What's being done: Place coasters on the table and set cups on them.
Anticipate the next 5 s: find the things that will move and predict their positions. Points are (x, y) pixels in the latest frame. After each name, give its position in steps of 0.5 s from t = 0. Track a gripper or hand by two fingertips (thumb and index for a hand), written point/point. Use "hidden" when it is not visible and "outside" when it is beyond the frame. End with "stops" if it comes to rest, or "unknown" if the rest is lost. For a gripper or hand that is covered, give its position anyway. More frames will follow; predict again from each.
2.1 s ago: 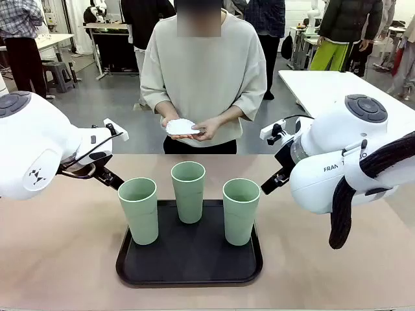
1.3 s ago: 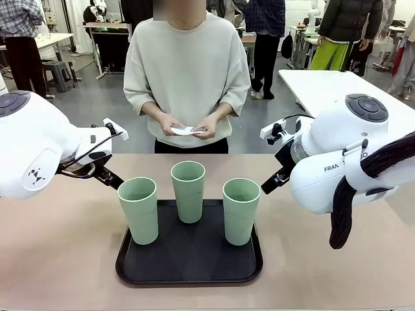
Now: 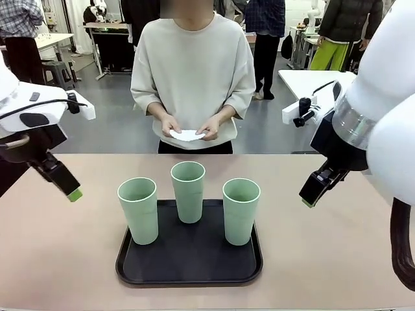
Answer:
white round coaster: (189, 135) (190, 136) (189, 136) (189, 135) (189, 135) (190, 138) (194, 157) (193, 173) stops
white round coaster: (184, 135) (185, 136) (184, 136) (184, 135) (183, 134) (183, 132) (182, 127) (180, 124) (184, 128) (189, 128) (182, 129)
hand on the left: (180, 132)/(173, 136) (181, 133)/(174, 137) (180, 133)/(174, 137) (179, 132)/(175, 137) (178, 132)/(176, 137) (177, 131)/(177, 136) (176, 126)/(177, 130) (174, 124)/(176, 128) (178, 126)/(180, 130) (182, 125)/(189, 131) (176, 126)/(182, 131)
hand on the right: (196, 133)/(202, 138) (198, 134)/(204, 139) (196, 133)/(203, 138) (197, 134)/(201, 138) (197, 134)/(199, 138) (198, 138)/(199, 142) (200, 155)/(204, 161) (200, 166)/(206, 174) (199, 149)/(202, 154) (198, 127)/(194, 132) (190, 128)/(186, 132)
robot's left gripper: (76, 197)/(53, 177) (79, 197)/(56, 176) (49, 148)/(29, 150) outside outside outside outside outside outside outside outside
robot's right gripper: (338, 179)/(309, 202) (337, 181)/(308, 205) (369, 161)/(342, 163) outside outside outside outside stops

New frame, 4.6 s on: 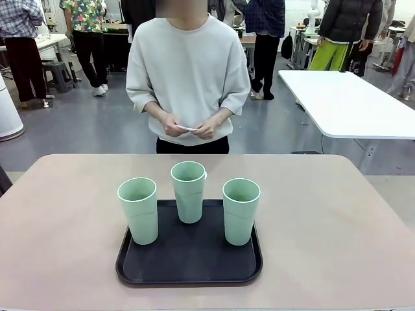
white round coaster: (187, 128) (181, 129) (177, 130) (187, 130) (193, 128) stops
hand on the left: (180, 125)/(187, 131) (175, 126)/(181, 132) (172, 128)/(177, 132) (182, 128)/(186, 132) (187, 127)/(189, 132) stops
hand on the right: (195, 128)/(191, 132) (189, 128)/(185, 133) (186, 128)/(182, 133) (195, 127)/(192, 132) (200, 127)/(198, 131) stops
robot's left gripper: outside outside (30, 136)/(7, 126) (53, 172)/(42, 152) (54, 174)/(43, 154) (58, 179)/(55, 158) (63, 195)/(82, 166) (79, 200)/(96, 171) (89, 208)/(103, 183) (87, 209)/(102, 183) (93, 213)/(108, 184)

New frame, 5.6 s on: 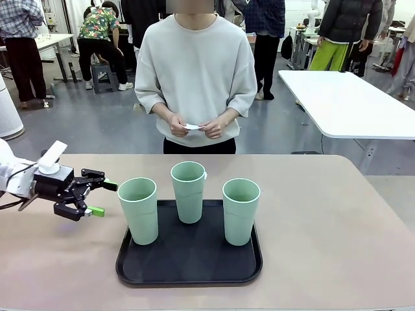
green plastic cup: (140, 210) (140, 210) (140, 210) (140, 210) (140, 210) (141, 210) (139, 207) (129, 184) (117, 153) (117, 148) (134, 102)
robot's left gripper: (105, 214)/(118, 189) (110, 219)/(125, 196) (116, 223)/(132, 199) (124, 226)/(141, 203) (132, 228)/(149, 205) (150, 223)/(152, 220) (146, 225)/(154, 215) (127, 206)/(145, 184) (116, 167)/(136, 147) (118, 166)/(137, 147) (139, 112)/(149, 104)

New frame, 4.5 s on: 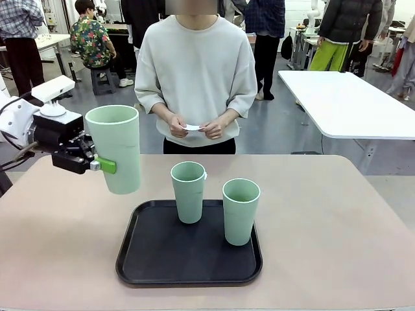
green plastic cup: (117, 148) (134, 102) (163, 120) (166, 123) (169, 127) (177, 128) (185, 139) (186, 144) stops
robot's left gripper: (118, 166)/(137, 147) (139, 112)/(149, 104) (168, 132)/(175, 123) (173, 138)/(179, 128) (173, 139)/(179, 128) (181, 139)/(187, 129) (189, 150)/(194, 139) (188, 155)/(194, 145) stops

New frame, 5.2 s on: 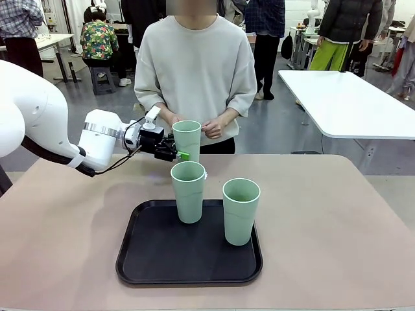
green plastic cup: (187, 146) (191, 149) (194, 152) (196, 153) (195, 153) (194, 152) (193, 154) stops
robot's left gripper: (190, 158)/(195, 147) (194, 162)/(198, 151) (197, 163)/(202, 152) (199, 163)/(203, 152) (198, 163)/(203, 152) (196, 161)/(201, 150) (195, 163)/(199, 153) (193, 164)/(199, 153) (192, 164)/(198, 153) (191, 164)/(197, 153) (188, 165)/(195, 155)

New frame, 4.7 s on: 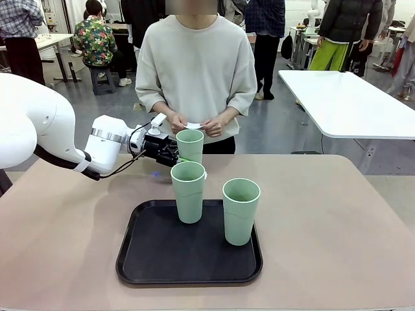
robot's left gripper: (190, 164)/(197, 154) (186, 166)/(194, 155) (183, 166)/(191, 155) (181, 166)/(190, 154) (179, 164)/(187, 152) (169, 161)/(178, 150) (143, 159)/(150, 146) (120, 155)/(120, 141) (129, 151)/(116, 143) (127, 151)/(117, 142) (131, 153)/(117, 148)

